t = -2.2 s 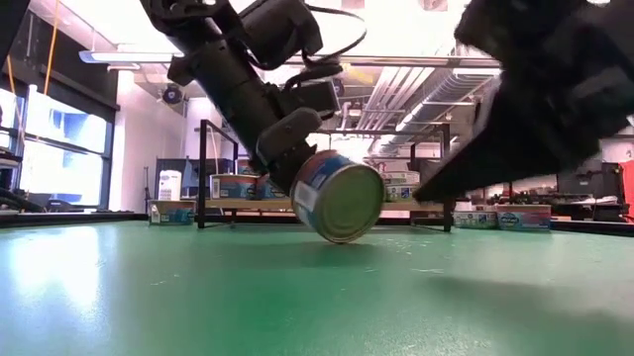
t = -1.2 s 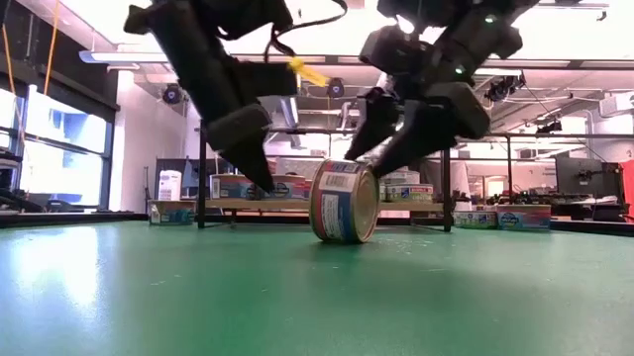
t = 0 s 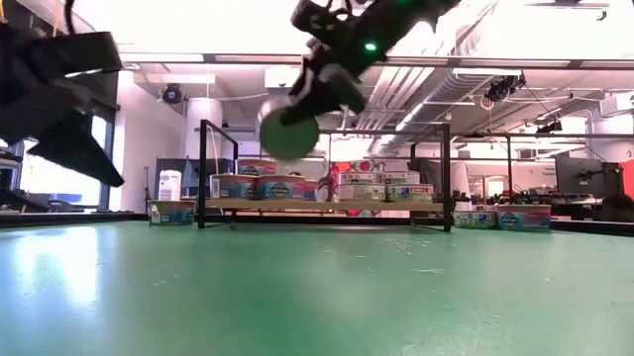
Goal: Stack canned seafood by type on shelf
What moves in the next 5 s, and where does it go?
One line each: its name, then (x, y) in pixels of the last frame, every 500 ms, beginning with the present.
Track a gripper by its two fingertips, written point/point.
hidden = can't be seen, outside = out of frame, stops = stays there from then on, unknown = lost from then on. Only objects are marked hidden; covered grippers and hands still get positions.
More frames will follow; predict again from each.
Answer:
blue and pink salmon can: (287, 129) (293, 142) (298, 156) (300, 164) (299, 169) stops
blue and pink salmon can: (171, 213) (171, 213) (171, 213) (171, 213) (171, 213) (171, 213) (171, 213) (171, 213) (179, 213) (158, 213) (142, 215)
robot's left gripper: (123, 181)/(123, 181) (133, 180)/(133, 180) (134, 178)/(134, 178) (135, 177)/(135, 177) (133, 169)/(133, 169) (136, 130)/(136, 130) (152, 159)/(152, 159) (162, 187)/(162, 187) (165, 209)/(165, 209) (138, 211)/(138, 211) (110, 211)/(110, 211)
robot's right gripper: (283, 124)/(281, 113) (287, 148)/(287, 135) (292, 163)/(292, 150) (297, 169)/(295, 151) (301, 119)/(303, 113) (360, 117)/(353, 122) (388, 66)/(383, 71) (393, 59)/(387, 65) (391, 56)/(385, 62) stops

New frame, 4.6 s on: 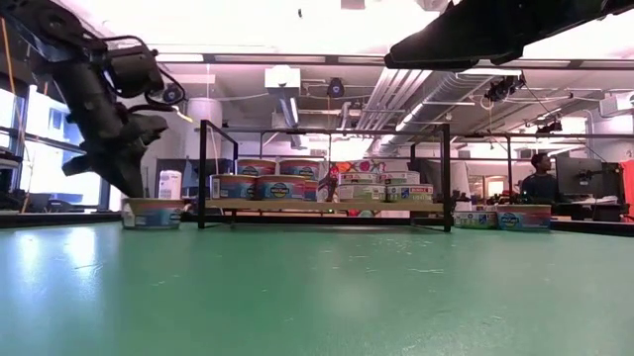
blue and pink salmon can: (153, 214) (140, 216) (235, 220) (245, 220) (262, 209) (272, 199) (249, 199) (229, 198) (234, 198) (225, 193) (229, 126)
robot's left gripper: (128, 211)/(128, 211) (109, 209)/(109, 209) (204, 198)/(204, 198) (243, 167)/(243, 167) (240, 208)/(240, 208) (242, 206)/(242, 206) (254, 194)/(254, 194) (224, 146)/(224, 146) (185, 172)/(185, 172) (166, 163)/(166, 163) (128, 119)/(128, 119)
robot's right gripper: (391, 55)/(385, 62) (394, 52)/(386, 60) (396, 49)/(386, 59) (390, 138)/(371, 143) (383, 131)/(362, 135) (339, 166)/(332, 153) (298, 180)/(283, 177) (288, 163)/(273, 156) (262, 172)/(241, 167) (247, 178)/(231, 171) (235, 124)/(235, 109)

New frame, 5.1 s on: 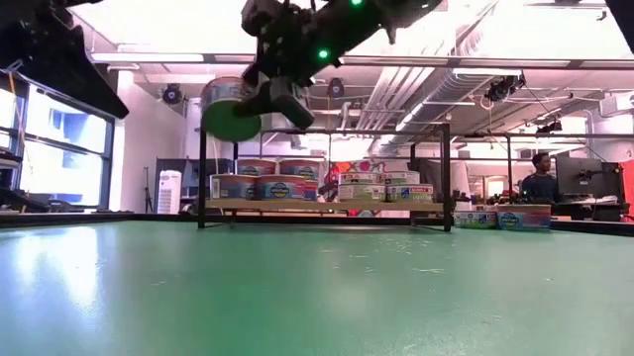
blue and pink salmon can: (231, 110) (246, 143) (246, 157) (239, 161) stops
robot's left gripper: (128, 114)/(128, 114) (131, 104)/(131, 104) (133, 102)/(133, 102) (133, 102)/(133, 102) (133, 101)/(133, 101) (131, 104)/(131, 104) (130, 89)/(130, 89) (145, 74)/(145, 74) (165, 85)/(165, 85) (184, 80)/(184, 80) (208, 74)/(208, 74)
robot's right gripper: (236, 112)/(236, 95) (253, 145)/(252, 128) (241, 162)/(241, 141) (235, 161)/(237, 140) (228, 146)/(232, 126) (224, 124)/(229, 108) (337, 158)/(318, 161) (532, 195)/(518, 198) (580, 201)/(580, 199) outside outside

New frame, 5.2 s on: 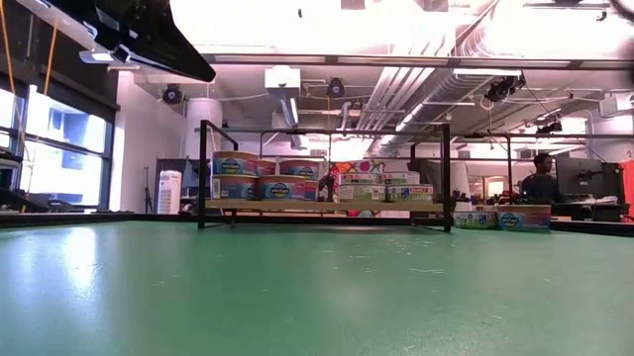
green and white tuna can: hidden (499, 230) (499, 230) (498, 230) (496, 229) (494, 229) (489, 229) stops
robot's left gripper: (214, 76)/(214, 76) (243, 83)/(243, 83) (450, 123)/(450, 123) (457, 210)/(457, 210) (451, 217)/(451, 217) (448, 217)/(448, 217) (446, 216)/(446, 216) (445, 211)/(445, 211) (453, 198)/(453, 198) (449, 223)/(449, 223) (466, 201)/(466, 201)
robot's right gripper: outside (470, 110)/(470, 111) outside outside (630, 160)/(559, 163) (566, 177)/(520, 155) (546, 205)/(504, 178) (541, 209)/(499, 181) (564, 190)/(519, 171) (555, 191)/(514, 172) (556, 192)/(515, 173)

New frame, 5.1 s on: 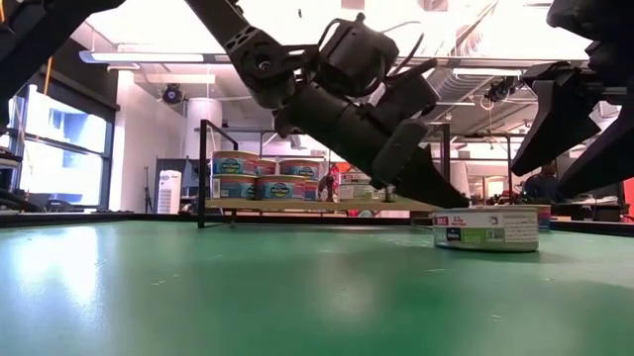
green and white tuna can: (485, 228) (490, 228) (489, 223) (487, 219) (482, 211) (473, 179) (442, 152) (397, 140) (389, 134) (397, 148) (406, 162)
robot's left gripper: (463, 208)/(463, 208) (464, 224)/(464, 224) (460, 227)/(460, 227) (454, 230)/(454, 230) (452, 231)/(452, 231) (448, 225)/(448, 225) (304, 199)/(304, 199) (250, 169)/(250, 169) stops
robot's right gripper: (556, 191)/(515, 173) (555, 210)/(512, 184) (562, 229)/(520, 197) (552, 224)/(509, 190) (509, 237)/(484, 197) (490, 212)/(479, 194) (466, 137)/(457, 120) (391, 161)/(385, 149) (401, 149)/(398, 139) (406, 161)/(404, 152) (410, 170)/(407, 157)

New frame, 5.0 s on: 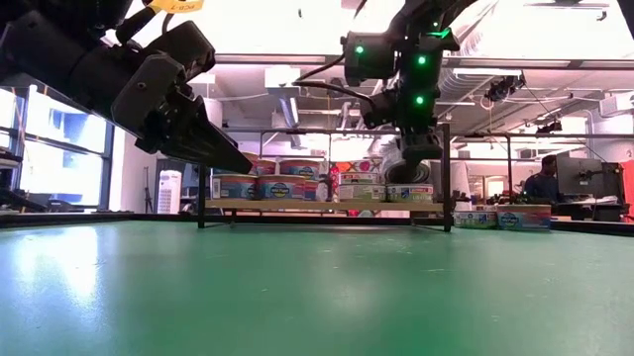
green and white tuna can: (406, 162) (408, 170) stops
blue and pink salmon can: (524, 218) (524, 218) (524, 218) (524, 218) (524, 218) (524, 218) (542, 219) (564, 220) (508, 222) (371, 222) (299, 221)
robot's left gripper: (250, 167)/(250, 167) (250, 167)/(250, 167) (249, 168)/(249, 168) (247, 166)/(247, 166) (249, 166)/(249, 166) (250, 164)/(250, 164) (250, 162)/(250, 162) (250, 162)/(250, 162) (251, 156)/(251, 156) (291, 49)/(291, 49) (298, 137)/(298, 137)
robot's right gripper: (410, 170)/(407, 157) (417, 176)/(411, 157) (402, 129)/(392, 131) (548, 182)/(547, 179) (541, 192)/(541, 192) (520, 194)/(520, 194) (533, 216)/(533, 216) (572, 214)/(572, 214) (560, 218)/(560, 218) (319, 184)/(319, 184) (331, 114)/(331, 114)

